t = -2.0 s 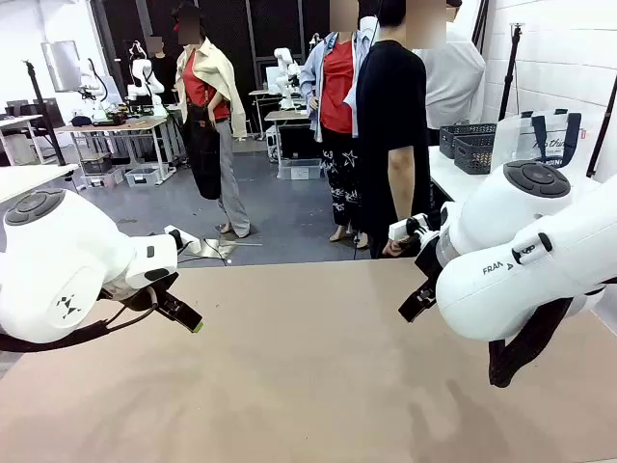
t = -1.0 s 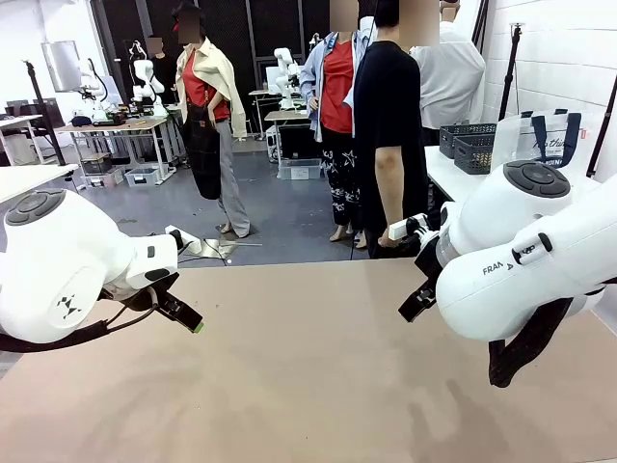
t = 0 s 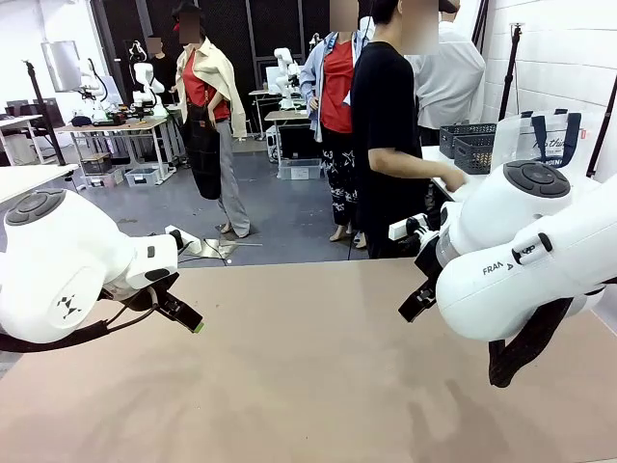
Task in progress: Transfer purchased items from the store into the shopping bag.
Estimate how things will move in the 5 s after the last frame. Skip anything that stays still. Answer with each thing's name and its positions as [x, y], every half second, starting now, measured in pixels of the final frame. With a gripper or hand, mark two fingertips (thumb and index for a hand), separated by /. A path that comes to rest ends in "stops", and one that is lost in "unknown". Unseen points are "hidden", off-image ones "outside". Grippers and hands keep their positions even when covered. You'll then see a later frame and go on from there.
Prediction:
translucent white shopping bag with navy handles: [542, 151] [542, 151] [524, 153] [480, 150] [420, 160] [365, 186] [335, 233] [319, 274] [316, 289] stops
hand on the left: [463, 181]/[456, 191] [500, 164]/[504, 172] [484, 166]/[484, 176] [440, 163]/[441, 174] [372, 167]/[372, 178] [335, 182]/[335, 197] [317, 222]/[316, 241] [302, 256]/[301, 279] [294, 261]/[294, 281] [288, 248]/[285, 262] [287, 248]/[283, 260]
hand on the right: outside outside [414, 185]/[409, 195] [420, 162]/[424, 172] outside [379, 199]/[378, 214] [366, 246]/[372, 268] [355, 288]/[361, 311] [361, 284]/[366, 304] [385, 248]/[388, 263] [400, 235]/[402, 249]

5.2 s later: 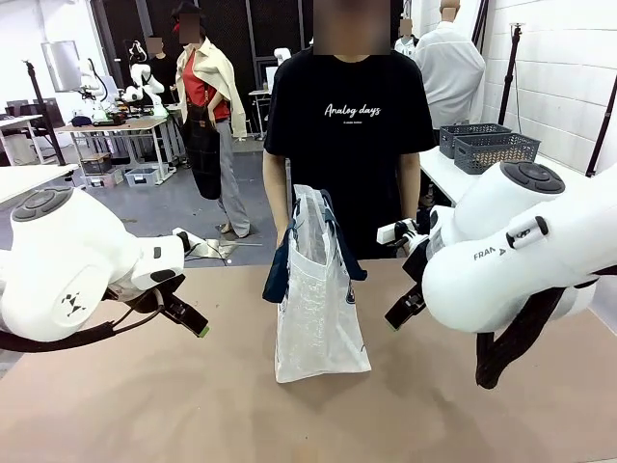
dark gray perforated plastic basket: [496, 152] [496, 152] hidden [496, 152] [496, 152] [496, 152] [494, 153] [486, 155] [475, 152] [482, 147] [494, 154]
hand on the left: [288, 251]/[284, 264] [297, 248]/[295, 262] [307, 246]/[304, 261] [359, 253]/[354, 266] [418, 221]/[415, 231] [446, 190]/[442, 202] [454, 178]/[446, 193] [461, 162]/[455, 177] [471, 157]/[463, 171] [473, 155]/[466, 169] [472, 159]/[466, 175]
hand on the right: [403, 236]/[406, 251] [404, 241]/[408, 255] [379, 189]/[386, 198] outside [444, 157]/[451, 160] [454, 150]/[457, 160] [465, 141]/[463, 160] [456, 140]/[456, 158] [457, 137]/[450, 154] [448, 132]/[445, 145] [451, 134]/[449, 148]
robot's left gripper: [204, 334]/[175, 315] [213, 325]/[184, 309] [214, 286]/[186, 274] [223, 235]/[197, 225] [225, 229]/[198, 220] [226, 227]/[190, 224] [253, 206]/[208, 211] [258, 209]/[212, 215] [283, 213]/[236, 222] [291, 214]/[245, 224] [300, 214]/[253, 227]
robot's right gripper: [422, 304]/[391, 327] [423, 301]/[393, 321] [414, 259]/[386, 276] [395, 211]/[367, 227] [392, 201]/[363, 219] [386, 198]/[352, 211] [380, 186]/[340, 197] [373, 192]/[333, 201] [361, 207]/[319, 211] [355, 187]/[313, 190] [354, 198]/[311, 201]

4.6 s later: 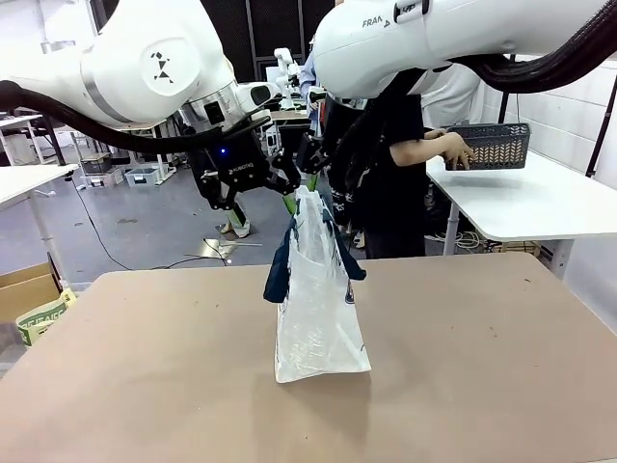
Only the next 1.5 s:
dark gray perforated plastic basket: [484, 147] [497, 155] [474, 172] [442, 190]
hand on the left: [474, 154]/[468, 169] [471, 161]/[465, 176] [438, 168]/[433, 186] [397, 176]/[393, 196]
hand on the right: [446, 130]/[444, 143] [453, 135]/[450, 149] [433, 143]/[430, 156] [408, 152]/[404, 163]
robot's left gripper: [293, 213]/[246, 224] [302, 216]/[256, 229] [311, 238]/[265, 249] [311, 244]/[265, 253]
robot's right gripper: [354, 186]/[311, 189] [354, 202]/[312, 205] [358, 214]/[316, 217] [360, 214]/[317, 220]

